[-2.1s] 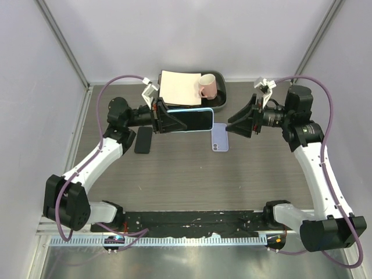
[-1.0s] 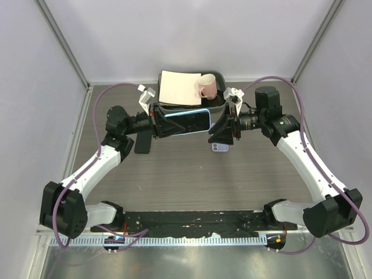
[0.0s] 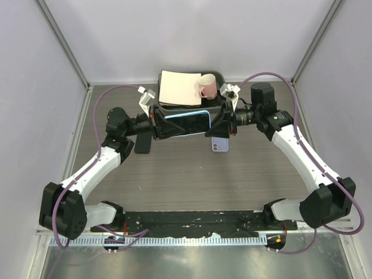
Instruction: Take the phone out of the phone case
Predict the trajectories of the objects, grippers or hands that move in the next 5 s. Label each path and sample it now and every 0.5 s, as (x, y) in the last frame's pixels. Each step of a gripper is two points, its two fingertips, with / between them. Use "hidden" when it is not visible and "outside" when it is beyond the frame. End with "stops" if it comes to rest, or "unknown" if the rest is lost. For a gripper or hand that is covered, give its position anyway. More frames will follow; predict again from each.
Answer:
phone in light blue case: (188, 124) (189, 128) (189, 132) (191, 137) (193, 141) (194, 139) (196, 136) stops
robot's left gripper: (184, 127)/(184, 128) (184, 128)/(184, 130) (186, 134)/(186, 135) (187, 139)/(187, 141) (190, 143)/(189, 145) (192, 142)/(191, 144) (193, 136)/(192, 138) (195, 134)/(195, 135) (194, 130)/(192, 136) (193, 131)/(192, 138) (193, 134)/(193, 136)
robot's right gripper: (205, 135)/(205, 130) (206, 136)/(206, 133) (207, 145)/(207, 142) (209, 153)/(208, 149) (211, 158)/(210, 154) (209, 158)/(208, 155) (208, 152)/(208, 149) (204, 136)/(204, 133) (204, 130)/(204, 128) (205, 133)/(205, 130) (205, 135)/(205, 132)

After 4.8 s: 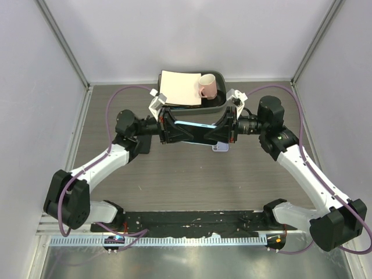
phone in light blue case: (196, 133) (196, 135) (195, 130) (196, 126) (195, 123) (195, 119) (195, 115) (196, 115) (198, 115) (201, 115) (203, 115)
robot's left gripper: (193, 134)/(193, 136) (193, 135)/(192, 137) (192, 131)/(191, 133) (193, 125)/(192, 128) (193, 122)/(192, 124) (193, 120)/(192, 122) (193, 114)/(192, 117) (194, 116)/(193, 119) (196, 118)/(195, 121) (198, 118)/(197, 121) (201, 119)/(200, 122)
robot's right gripper: (205, 134)/(205, 132) (214, 139)/(213, 127) (212, 121)/(211, 117) (216, 118)/(214, 113) (214, 114)/(213, 110) (214, 111)/(213, 110) (214, 106)/(213, 105) (216, 105)/(214, 105) (219, 105)/(217, 105) (221, 103)/(219, 103) (224, 101)/(222, 102)

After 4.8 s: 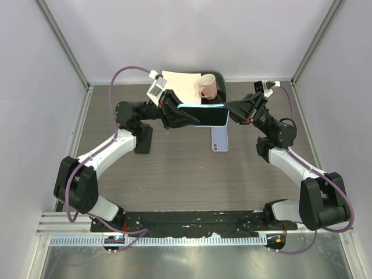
phone in light blue case: (203, 115) (205, 115) (206, 116) (208, 152) (201, 127) (201, 119) (201, 118) (202, 121) (204, 125) (203, 123) (201, 118)
robot's left gripper: (201, 119)/(200, 122) (202, 118)/(201, 122) (204, 120)/(203, 123) (205, 150)/(203, 154) (198, 123)/(197, 125) (198, 114)/(198, 116) (198, 114)/(198, 116) (199, 115)/(198, 117) (200, 121)/(200, 122) (201, 122)/(200, 123) (199, 115)/(198, 117)
robot's right gripper: (224, 102)/(221, 102) (224, 100)/(222, 100) (227, 100)/(225, 101) (225, 97)/(225, 97) (227, 107)/(229, 104) (228, 141)/(231, 131) (215, 136)/(217, 126) (214, 135)/(214, 130) (216, 143)/(216, 137) (218, 145)/(217, 142) (215, 145)/(215, 137)

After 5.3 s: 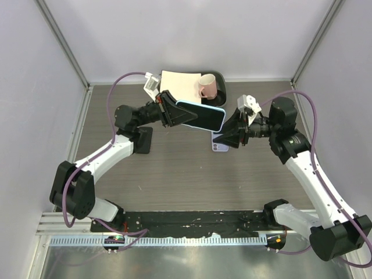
phone in light blue case: (200, 116) (202, 120) (203, 123) (203, 123) (203, 123) (206, 126) (212, 130) (217, 134) (220, 136) (222, 135) (223, 133)
robot's left gripper: (198, 113)/(197, 115) (200, 116)/(199, 118) (201, 121)/(200, 123) (201, 119)/(200, 121) (201, 118)/(200, 120) (203, 123)/(202, 125) (209, 127)/(208, 129) (217, 132)/(215, 134) (220, 135)/(219, 137) (221, 129)/(220, 131) (224, 126)/(223, 127)
robot's right gripper: (213, 140)/(213, 132) (212, 138)/(212, 131) (216, 146)/(215, 140) (215, 143)/(215, 138) (214, 141)/(214, 138) (217, 146)/(216, 142) (218, 150)/(217, 146) (225, 156)/(224, 151) (228, 157)/(227, 152) (228, 151)/(227, 147) (229, 144)/(229, 141)

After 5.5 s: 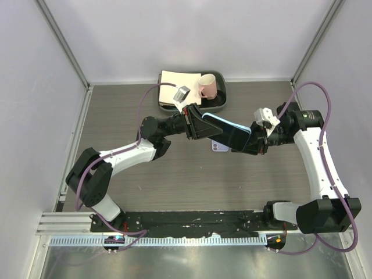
phone in light blue case: (225, 132) (222, 133) (219, 133) (216, 134) (215, 136) (214, 140) (213, 143) stops
robot's left gripper: (224, 130)/(224, 131) (220, 134)/(219, 136) (219, 136)/(218, 138) (215, 136)/(215, 137) (212, 136)/(211, 138) (210, 136)/(210, 137) (210, 145)/(209, 147) stops
robot's right gripper: (232, 148)/(231, 144) (232, 148)/(231, 145) (233, 144)/(233, 141) (234, 143)/(234, 139) (234, 142)/(234, 136) (235, 138)/(235, 132) (236, 140)/(236, 134) (236, 142)/(235, 136) (235, 145)/(234, 138) stops

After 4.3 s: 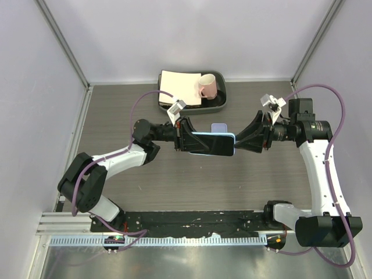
phone in light blue case: (212, 144) (212, 144) (211, 143) (210, 140) (210, 140) (210, 140) (211, 139) (211, 138) (211, 136) stops
robot's left gripper: (210, 145)/(209, 147) (209, 145)/(208, 147) (208, 144)/(208, 145) (208, 141)/(207, 143) (208, 141)/(207, 143) (209, 142)/(209, 143) (210, 141)/(209, 142) (210, 141)/(210, 141) (211, 140)/(210, 140) stops
robot's right gripper: (235, 145)/(234, 138) (234, 146)/(233, 139) (234, 145)/(233, 138) (234, 144)/(233, 139) (233, 142)/(232, 138) (233, 142)/(232, 139) (232, 140)/(232, 137) (232, 138)/(231, 136) stops

